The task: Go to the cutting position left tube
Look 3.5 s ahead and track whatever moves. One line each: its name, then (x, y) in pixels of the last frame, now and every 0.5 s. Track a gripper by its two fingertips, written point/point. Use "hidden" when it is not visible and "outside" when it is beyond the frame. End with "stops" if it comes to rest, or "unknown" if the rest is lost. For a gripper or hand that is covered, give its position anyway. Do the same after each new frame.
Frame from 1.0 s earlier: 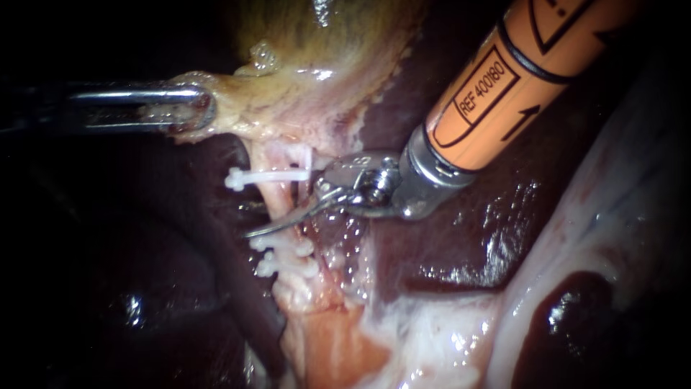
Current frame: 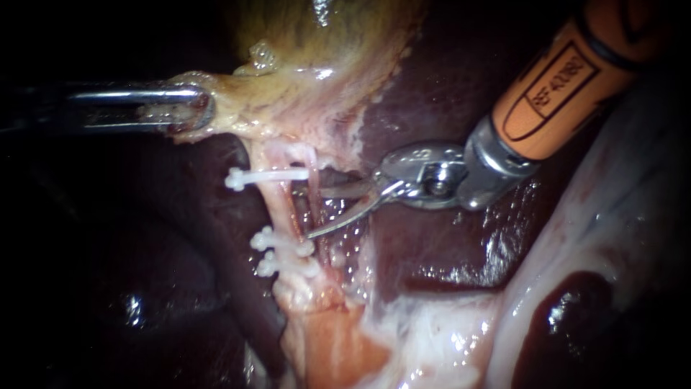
right gripper: (304, 238)/(293, 191) (355, 226)/(341, 175) (331, 247)/(318, 196) (303, 243)/(295, 194) (275, 236)/(269, 192) (247, 243)/(241, 197) (219, 250)/(213, 201) (191, 257)/(185, 205)

